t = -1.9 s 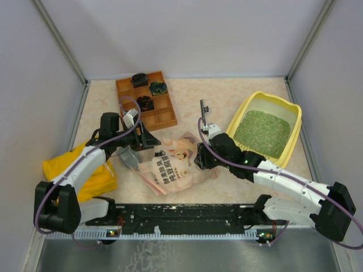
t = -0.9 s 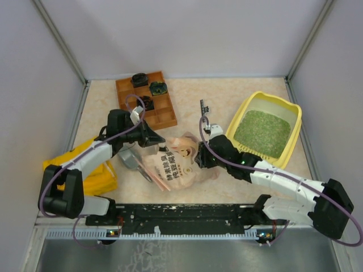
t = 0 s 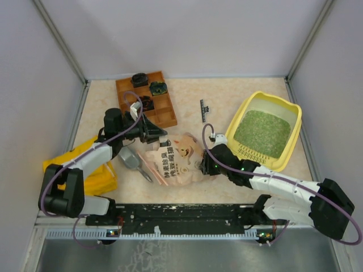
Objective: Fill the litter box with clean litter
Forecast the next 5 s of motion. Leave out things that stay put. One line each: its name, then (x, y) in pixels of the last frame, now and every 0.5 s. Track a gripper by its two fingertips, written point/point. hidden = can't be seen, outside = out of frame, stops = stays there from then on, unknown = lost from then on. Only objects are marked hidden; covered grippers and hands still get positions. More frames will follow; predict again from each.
pink cat litter bag: (177, 160) (176, 163) (177, 162) (179, 159) (186, 160) (186, 158) (185, 158) stops
robot's left gripper: (166, 136)/(167, 133) (159, 147)/(163, 144) (166, 149)/(166, 149) (173, 149)/(173, 149) (179, 151)/(179, 151) (182, 142)/(184, 141) (181, 141)/(182, 139) (169, 142)/(176, 138) (138, 143)/(149, 136) (133, 163)/(142, 157) (138, 176)/(145, 170)
robot's right gripper: (200, 167)/(206, 166) (202, 165)/(210, 164) (201, 165)/(210, 164) (203, 170)/(211, 170) (216, 165)/(223, 166) (217, 163)/(225, 164) (212, 163)/(220, 163) stops

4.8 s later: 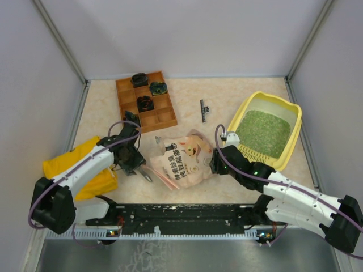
grey metal scoop: (134, 163) (133, 164) (118, 146) (129, 110) (155, 123) (168, 137) (176, 146) (180, 150) (181, 150) (183, 151) (178, 154)
robot's left gripper: (136, 173)/(144, 166) (143, 177)/(144, 176) (131, 163)/(133, 161) (133, 132)/(136, 132) (153, 140)/(155, 142) (163, 150)/(164, 153) (170, 156)/(170, 159) (171, 156)/(171, 160) (169, 156)/(169, 159) (169, 155)/(170, 158) (164, 149)/(165, 161)
robot's right gripper: (211, 163)/(219, 162) (211, 163)/(219, 162) (213, 158)/(221, 157) (211, 147)/(218, 146) (193, 141)/(203, 140) (193, 138)/(203, 137) (195, 135)/(206, 134) (189, 140)/(198, 139) (201, 129)/(209, 129) (191, 143)/(199, 143) (190, 151)/(191, 151)

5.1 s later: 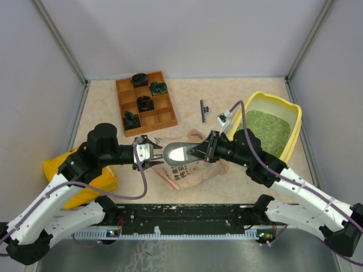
grey metal scoop: (176, 155) (178, 156) (175, 151) (171, 147) (148, 147) (149, 150) (150, 150) (151, 148) (155, 148) (157, 151) (157, 153)
robot's left gripper: (163, 149)/(164, 161) (163, 152)/(163, 163) (161, 155)/(162, 159) (153, 150)/(154, 154) (128, 151)/(129, 154) (129, 155)/(130, 159) (135, 153)/(136, 157) (134, 148)/(135, 152) (142, 148)/(143, 152) (147, 151)/(147, 154) (145, 154)/(145, 157)
robot's right gripper: (188, 151)/(188, 151) (189, 154)/(189, 154) (190, 153)/(190, 153) (196, 148)/(205, 149) (201, 150)/(211, 150) (203, 150)/(213, 149) (201, 152)/(212, 149) (197, 156)/(208, 154) (200, 157)/(210, 155) (206, 158)/(217, 157) (204, 159)/(215, 158)

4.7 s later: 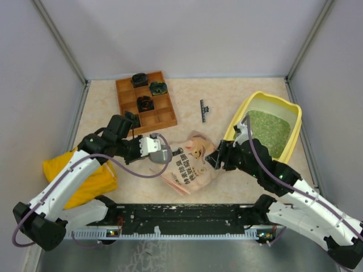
grey metal scoop: (157, 153) (158, 153) (163, 152) (168, 153) (167, 155) (162, 156) (158, 158) (155, 158) (153, 158) (157, 154) (163, 150)
robot's left gripper: (144, 155)/(145, 158) (146, 154)/(147, 157) (154, 151)/(155, 154) (161, 154)/(161, 157) (163, 156)/(164, 159) (159, 159)/(160, 162) (153, 162)/(154, 165) (145, 162)/(147, 165) (140, 165)/(141, 168) (146, 158)/(147, 161) (155, 156)/(156, 159)
robot's right gripper: (207, 157)/(218, 156) (205, 158)/(215, 157) (205, 158)/(215, 157) (206, 159)/(217, 159) (207, 159)/(217, 159) (208, 159)/(220, 157) (208, 155)/(220, 152) (208, 152)/(220, 149) (209, 152)/(221, 148) (210, 151)/(222, 148) (214, 152)/(227, 149)

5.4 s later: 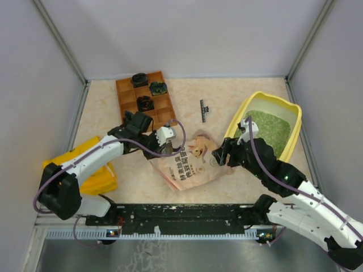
grey metal scoop: (166, 148) (170, 146) (167, 148) (163, 148) (167, 151) (177, 151) (180, 152) (173, 152) (165, 152) (162, 153) (161, 153)
robot's left gripper: (160, 153)/(161, 156) (167, 153)/(168, 156) (166, 155)/(167, 158) (155, 153)/(156, 156) (159, 152)/(160, 155) (171, 155)/(172, 158) (177, 156)/(177, 159) (171, 155)/(172, 157) (159, 155)/(160, 157) (151, 156)/(153, 159) (151, 159)/(152, 161)
robot's right gripper: (213, 151)/(226, 149) (215, 151)/(227, 149) (215, 154)/(226, 153) (213, 162)/(222, 161) (215, 161)/(224, 161) (219, 162)/(229, 162) (221, 162)/(230, 162) (220, 161)/(230, 161) (220, 161)/(229, 161) (219, 161)/(228, 161) (217, 160)/(226, 159)

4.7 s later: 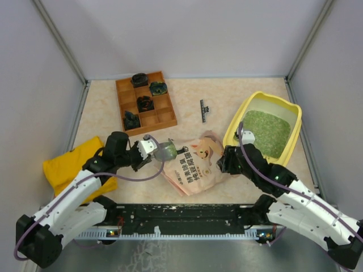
grey metal scoop: (161, 154) (162, 153) (162, 153) (160, 154) (159, 154) (158, 155) (157, 155) (162, 154) (169, 151) (165, 150) (160, 154)
robot's left gripper: (150, 157)/(151, 159) (153, 158)/(154, 160) (153, 158)/(155, 160) (149, 158)/(151, 161) (147, 158)/(149, 161) (145, 159)/(147, 162) (143, 160)/(145, 163) (150, 159)/(151, 162) (162, 155)/(164, 158) (160, 155)/(161, 157) (149, 158)/(150, 161)

